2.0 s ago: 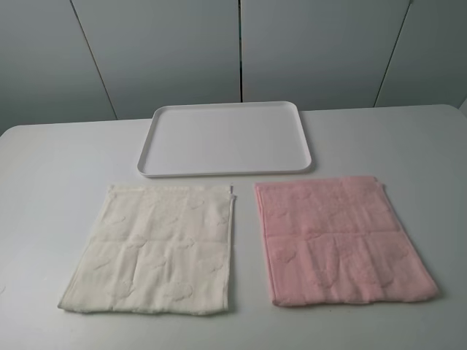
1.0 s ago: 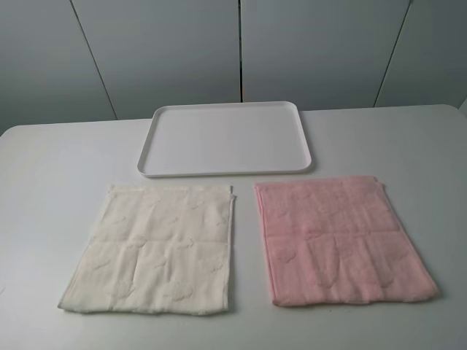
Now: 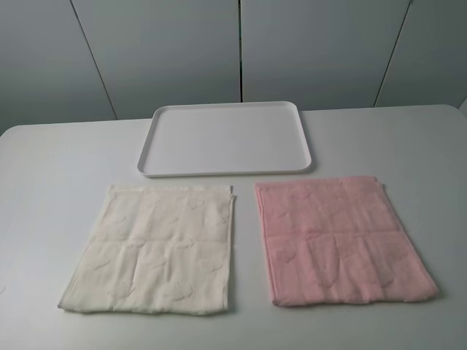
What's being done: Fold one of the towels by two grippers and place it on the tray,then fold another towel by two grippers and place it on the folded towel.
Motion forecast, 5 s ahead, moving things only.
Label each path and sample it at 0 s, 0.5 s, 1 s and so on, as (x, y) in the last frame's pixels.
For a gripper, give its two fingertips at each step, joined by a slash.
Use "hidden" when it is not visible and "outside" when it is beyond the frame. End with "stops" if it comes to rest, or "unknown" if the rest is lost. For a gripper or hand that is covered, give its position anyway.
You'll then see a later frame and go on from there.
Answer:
left gripper: outside outside (47, 259)/(53, 201) (55, 279)/(64, 224) (53, 300)/(63, 246) (47, 338)/(60, 283) (58, 339)/(69, 286) (62, 340)/(73, 288) stops
right gripper: outside (417, 168)/(466, 128) (345, 163)/(375, 116) (292, 256)/(290, 179) (269, 296)/(258, 218) (235, 311)/(230, 250) (233, 313)/(227, 256) (232, 316)/(226, 260) (228, 331)/(223, 278) (222, 348)/(220, 299) (221, 346)/(219, 299)

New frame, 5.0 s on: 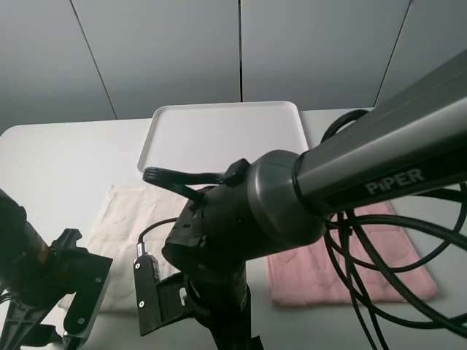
cream towel: (157, 249) (157, 249) (158, 254) (158, 255) (157, 256) (158, 250) (162, 229) (168, 223) (174, 218) (174, 212) (169, 209)
left gripper: (64, 341)/(75, 289) (64, 341)/(75, 289) (64, 341)/(75, 289) (68, 327)/(76, 294) (76, 301)/(77, 296) (75, 286)/(77, 282) (80, 246)/(82, 241) (92, 232)/(93, 228) (104, 218)/(105, 215) (108, 208)/(110, 204) (96, 208)/(101, 195)
right gripper: (221, 346)/(219, 299) (220, 344)/(218, 299) (214, 321)/(214, 315) (212, 319)/(212, 314) (210, 317)/(210, 312) (210, 299)/(210, 294) (214, 249)/(214, 244) (223, 221)/(224, 217) (231, 193)/(233, 189) (230, 187)/(232, 183) (221, 190)/(227, 178)

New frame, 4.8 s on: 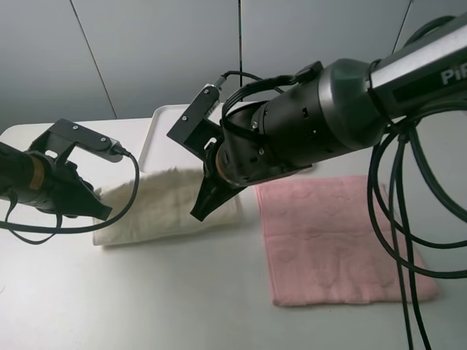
left gripper: (98, 200)/(100, 196) (90, 224)/(104, 194) (81, 212)/(88, 186) (63, 224)/(101, 214) (63, 233)/(109, 227) stops
right gripper: (223, 181)/(226, 177) (217, 209)/(232, 178) (215, 199)/(271, 155) (214, 202)/(269, 159) (213, 204)/(267, 162) (214, 202)/(261, 174) (210, 211)/(255, 186) (208, 216)/(252, 194) (210, 216)/(250, 196) (214, 212)/(244, 196) (214, 210)/(241, 195)

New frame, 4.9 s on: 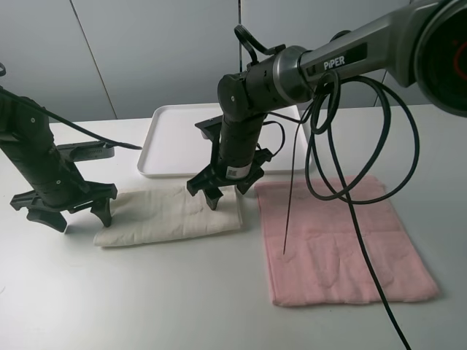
cream towel: (170, 214) (170, 214) (171, 214) (170, 213) (163, 209) (152, 211) (145, 214) (140, 215) (137, 215) (132, 214) (128, 213)
left gripper: (63, 233)/(109, 227) (64, 233)/(109, 227) (64, 233)/(109, 227) (64, 233)/(109, 227) (64, 233)/(109, 227) (63, 234)/(109, 228) (63, 234)/(108, 229) (61, 234)/(106, 229) (53, 229)/(100, 227) (13, 211)/(66, 216) (5, 193)/(56, 200)
right gripper: (214, 210)/(243, 195) (216, 208)/(236, 197) (217, 206)/(229, 199) (215, 201)/(220, 197) (187, 189)/(193, 186) (152, 194)/(157, 192) (134, 201)/(139, 199) (123, 201)/(128, 199) (123, 201)/(128, 198) (120, 198)/(126, 196) (103, 197)/(122, 197)

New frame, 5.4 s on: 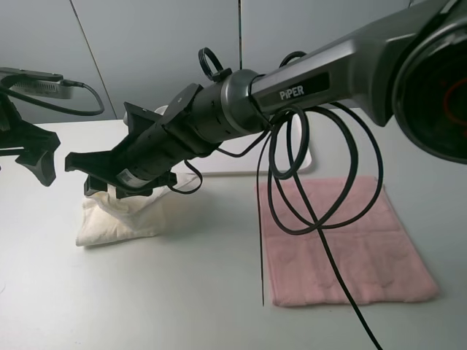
cream towel: (125, 212) (125, 211) (125, 211) (125, 211) (122, 213) (121, 216) (120, 215) (120, 214) (120, 215) (119, 216) (115, 201)
right gripper: (88, 195)/(119, 198) (125, 178)/(164, 166) (174, 208)/(207, 181) (184, 214)/(217, 187) (153, 201)/(194, 185) (121, 208)/(166, 197) (121, 210)/(164, 201) (135, 204)/(175, 198) (134, 211)/(160, 207) (136, 214)/(145, 212) (126, 200)/(131, 198)

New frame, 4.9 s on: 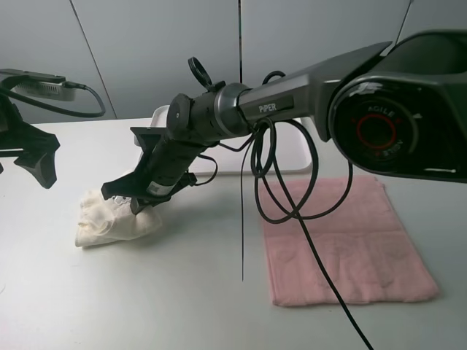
cream towel: (117, 216) (140, 159) (197, 135) (221, 133) stops
left gripper: (0, 180)/(49, 189) (0, 183)/(45, 192) (0, 184)/(45, 194) (0, 184)/(45, 194) (0, 184)/(45, 195) (17, 181)/(60, 195) (78, 190)/(114, 206) (153, 240)/(178, 244) (208, 299)/(227, 285) (243, 333)/(261, 315) (263, 349)/(280, 332)
right gripper: (134, 214)/(139, 211) (146, 158)/(151, 156) (205, 134)/(209, 132) (225, 134)/(244, 132) (226, 119)/(262, 114) (260, 110)/(293, 99) (331, 155)/(354, 146) (393, 218)/(411, 195) (433, 293)/(415, 227) (443, 321)/(424, 251) (442, 330)/(432, 266)

